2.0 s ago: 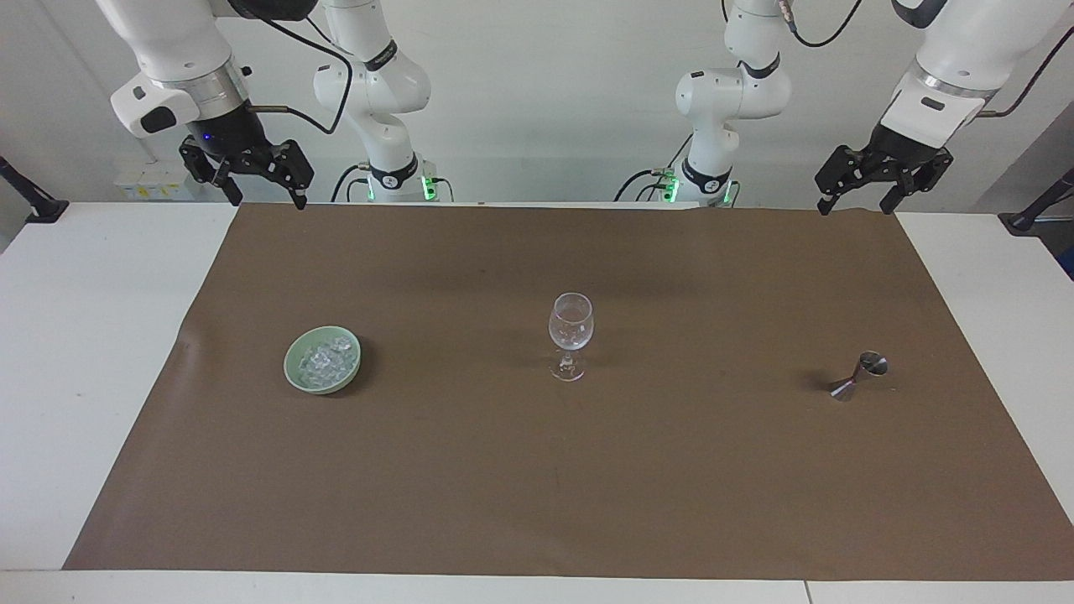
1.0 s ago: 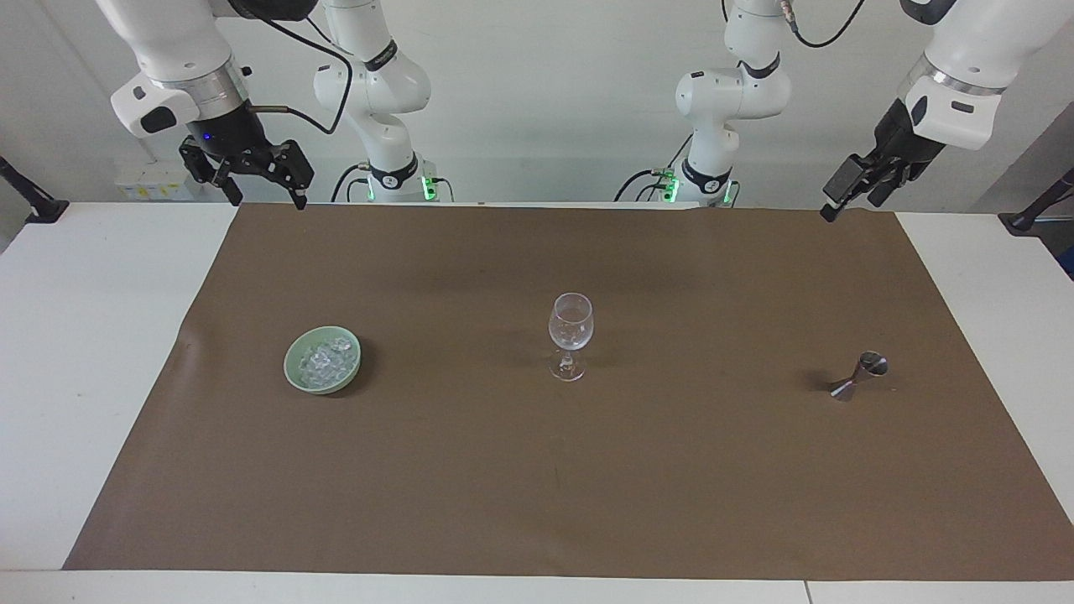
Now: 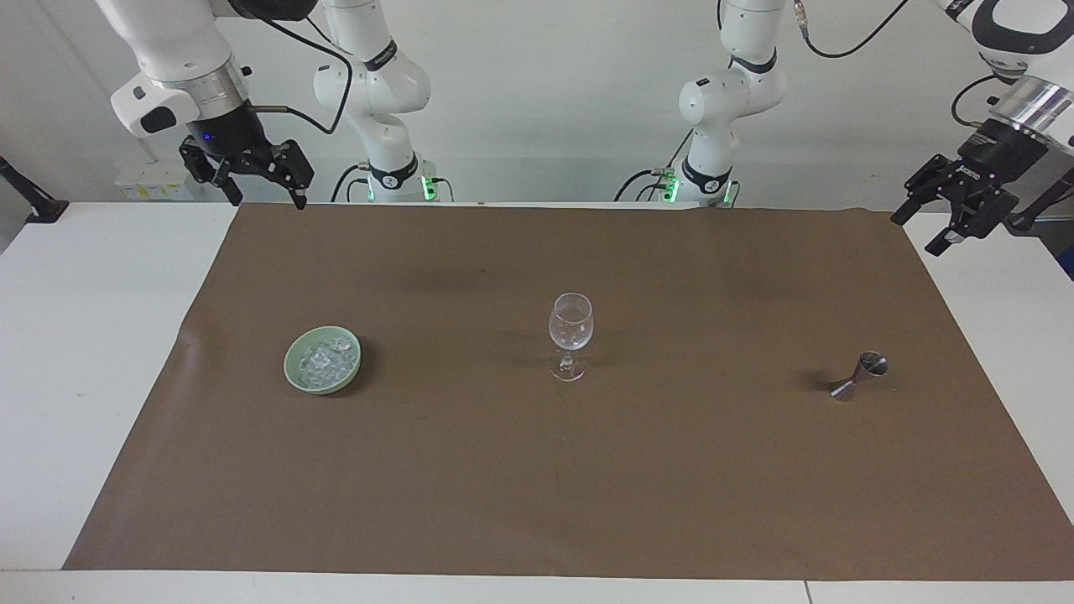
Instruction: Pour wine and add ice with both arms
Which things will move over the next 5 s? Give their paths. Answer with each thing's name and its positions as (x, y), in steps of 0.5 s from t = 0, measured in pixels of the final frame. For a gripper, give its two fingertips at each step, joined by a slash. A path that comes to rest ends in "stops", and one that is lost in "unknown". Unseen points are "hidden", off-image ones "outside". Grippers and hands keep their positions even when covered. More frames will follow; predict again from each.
robot's left gripper: (926, 250)/(896, 223) (967, 275)/(916, 247) (960, 312)/(908, 281) (939, 343)/(891, 311) (938, 346)/(889, 314) (933, 357)/(885, 325) (915, 372)/(870, 341) (898, 383)/(854, 352) (879, 389)/(837, 357) stops

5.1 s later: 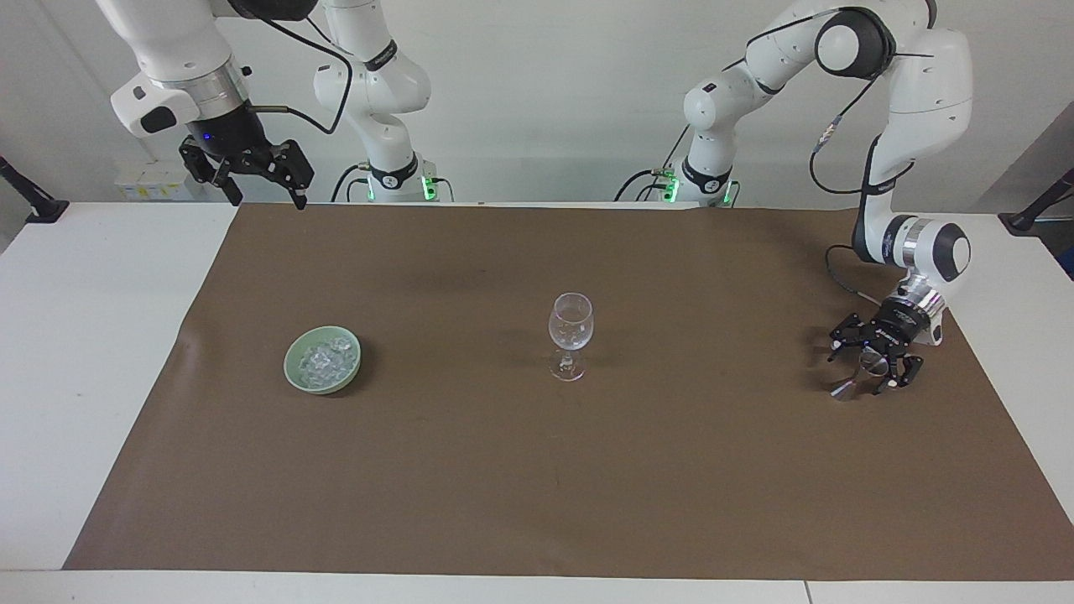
metal jigger: (859, 376) (859, 376) (859, 376) (859, 376) (859, 376) (859, 376) (858, 376) (854, 378) (840, 381) (808, 385) (726, 375)
robot's left gripper: (876, 393)/(834, 363) (874, 393)/(836, 367) (869, 393)/(837, 370) (868, 393)/(839, 372) (863, 391)/(843, 377) (858, 389)/(848, 381) (857, 389)/(847, 382) (858, 390)/(848, 383) (834, 399)/(823, 391) (787, 401)/(776, 393) (731, 393)/(720, 386)

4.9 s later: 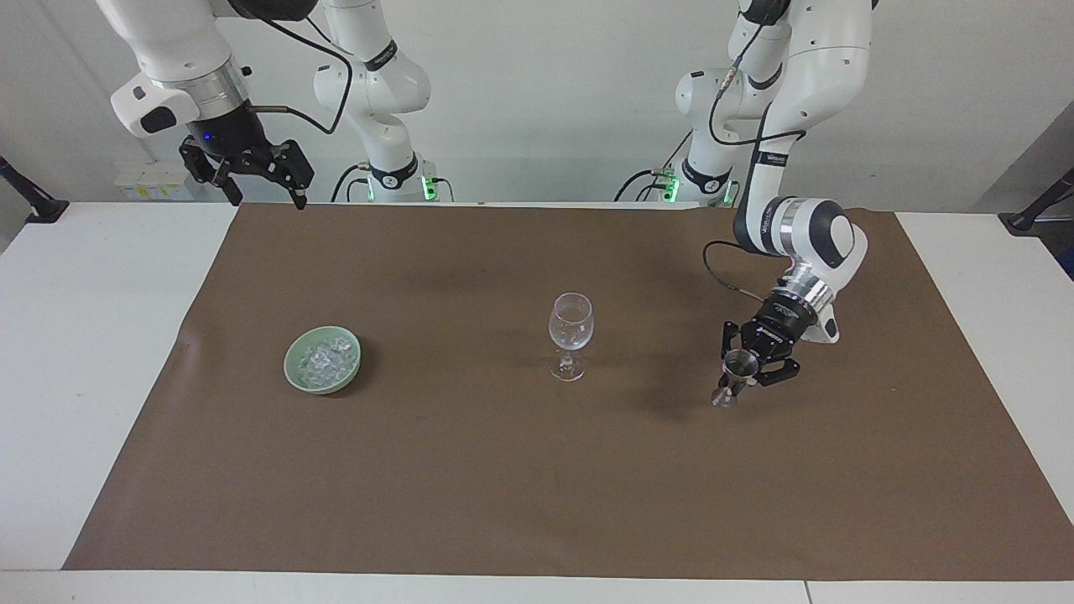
metal jigger: (733, 377) (684, 360) (655, 347) (638, 341) (628, 337) (616, 331) stops
robot's left gripper: (741, 396)/(730, 388) (685, 377)/(674, 370) (657, 363)/(646, 356) (640, 355)/(630, 349) (630, 351)/(621, 345) (620, 346)/(611, 341) (621, 346)/(613, 342) (621, 345)/(614, 342) (625, 346)/(618, 343) (622, 345)/(616, 342) (615, 342)/(610, 340)

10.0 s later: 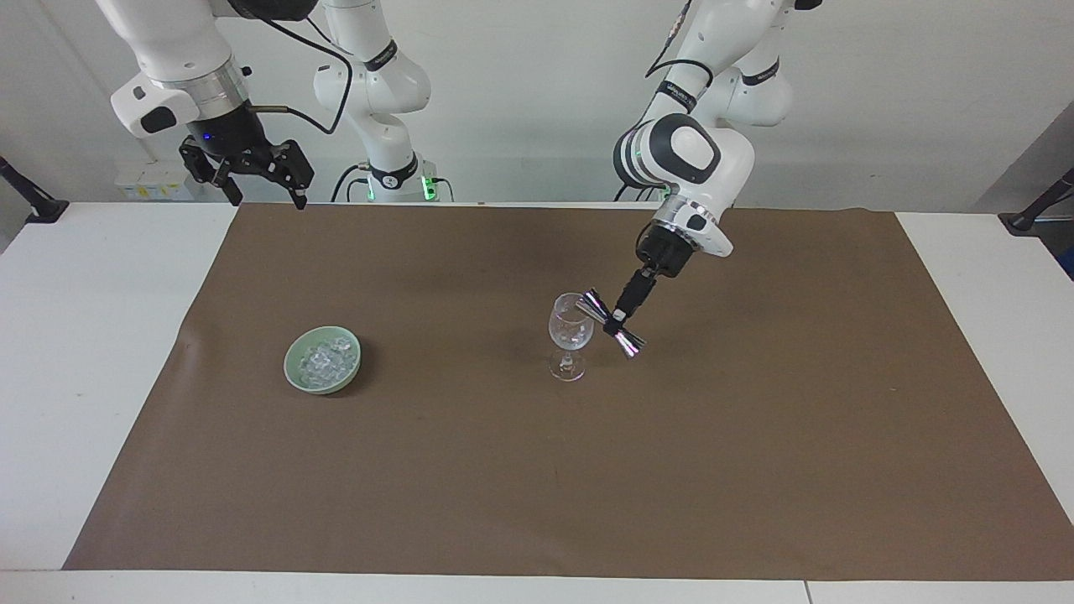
metal jigger: (611, 324) (610, 322) (611, 321) (605, 317) (602, 314) (599, 312) (599, 311) (599, 310) (598, 310) (611, 318) (692, 331)
robot's left gripper: (610, 333)/(610, 334) (609, 332)/(609, 333) (609, 330)/(610, 332) (605, 327)/(607, 329) (602, 324)/(605, 327) (597, 321)/(601, 324) (597, 319)/(602, 323) (595, 319)/(601, 323) (596, 321)/(602, 324) (618, 332)/(621, 335) (698, 341)/(694, 342)

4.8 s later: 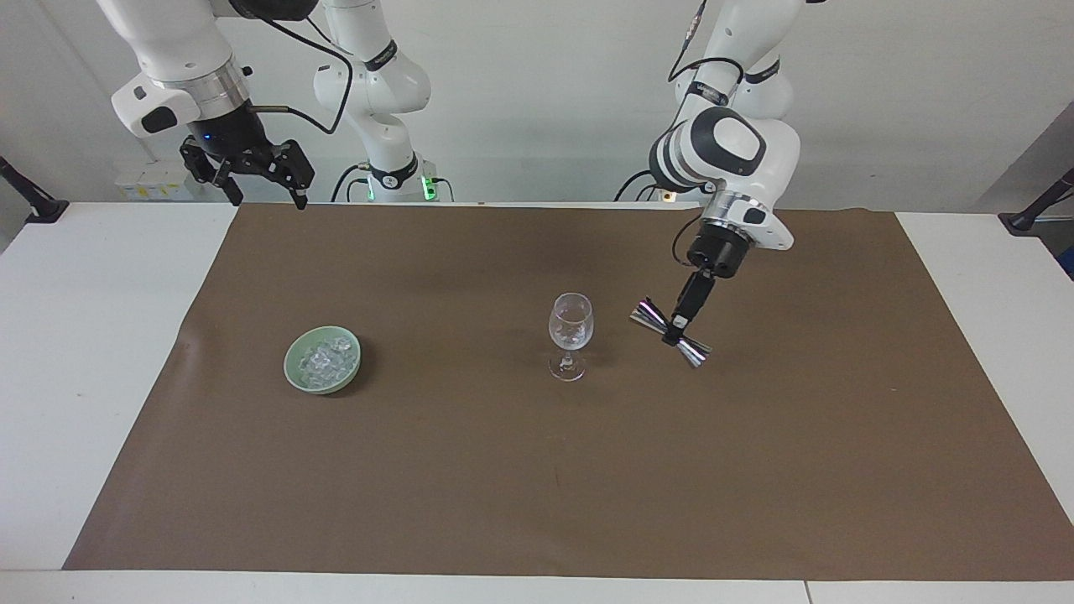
metal jigger: (670, 334) (740, 325) (775, 320) (804, 321) (823, 323) (843, 331) (853, 336) (871, 356) (880, 378) (888, 387) (889, 393)
robot's left gripper: (674, 342)/(672, 344) (742, 335)/(735, 335) (781, 332)/(772, 331) (810, 333)/(799, 331) (834, 337)/(821, 334) (855, 349)/(842, 346) (880, 369)/(867, 366) (882, 386)/(869, 382) (887, 397)/(874, 393) (891, 403)/(878, 399) (889, 410)/(876, 406)
robot's right gripper: (240, 201)/(300, 205) (245, 205)/(305, 208) (244, 213)/(303, 217) (254, 237)/(313, 237) (266, 276)/(324, 265) (274, 325)/(327, 303) (280, 360)/(328, 336) (292, 366)/(336, 341) (298, 372)/(335, 350) (302, 371)/(335, 353) (307, 370)/(332, 356)

